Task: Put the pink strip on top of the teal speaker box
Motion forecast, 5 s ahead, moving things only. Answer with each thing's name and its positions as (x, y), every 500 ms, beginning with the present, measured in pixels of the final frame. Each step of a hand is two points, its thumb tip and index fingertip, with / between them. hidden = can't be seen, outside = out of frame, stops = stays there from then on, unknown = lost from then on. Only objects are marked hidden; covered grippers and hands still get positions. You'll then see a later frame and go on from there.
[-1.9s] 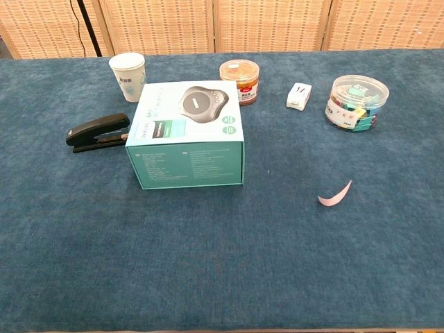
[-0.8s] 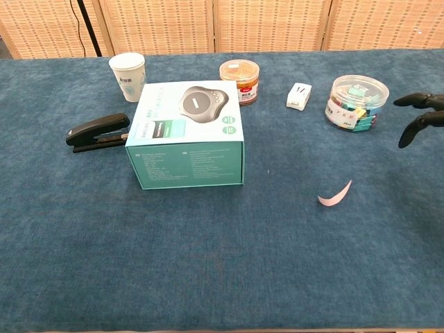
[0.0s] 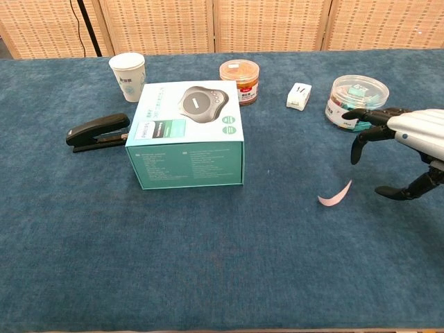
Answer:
pink paper strip: (336, 198) (336, 198) (336, 198) (336, 198) (338, 198) (338, 187) (351, 142) (324, 90) (255, 74) (218, 86) (198, 97)
right robot hand: (376, 190)/(354, 164) (356, 194)/(338, 173) (353, 196)/(340, 180) (350, 199)/(342, 186) (348, 196)/(345, 189) (350, 186)/(349, 182) (363, 141)/(362, 136) (338, 86)/(337, 82) (271, 65)/(270, 61) (235, 76)/(233, 72) (215, 89)/(213, 85)

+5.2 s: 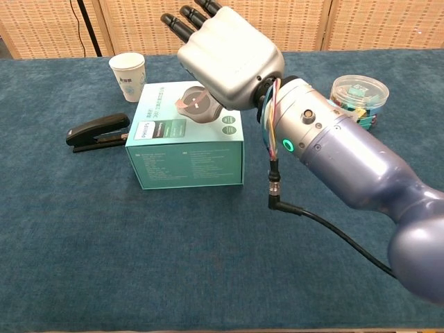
pink paper strip: (193, 101) (191, 101) (197, 108) stops
right robot hand: (210, 93)/(208, 89) (208, 94)/(206, 90) (204, 101)/(169, 62) (230, 49)/(196, 13) (331, 45)/(322, 0) outside outside outside outside outside outside
left robot hand: outside outside outside outside outside outside (0, 104)/(19, 1) (62, 99)/(67, 20) (136, 104)/(145, 67) (176, 122)/(176, 86) (186, 136)/(184, 99)

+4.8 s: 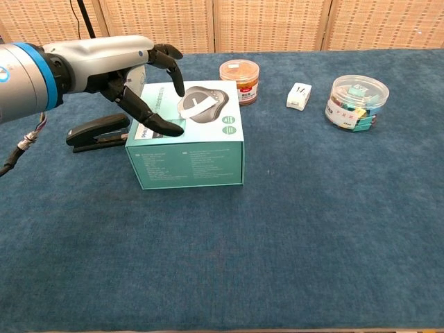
pink paper strip: (198, 108) (198, 108) (196, 108) (192, 107) (190, 107) stops
left robot hand: (183, 132)/(182, 96) (191, 144)/(189, 107) (185, 149)/(184, 112) (179, 151)/(178, 114) (177, 154)/(178, 116) (175, 156)/(175, 118) (172, 156)/(173, 118) (169, 156)/(170, 118) (167, 156)/(169, 118) (173, 162)/(176, 122) (167, 158)/(170, 119)

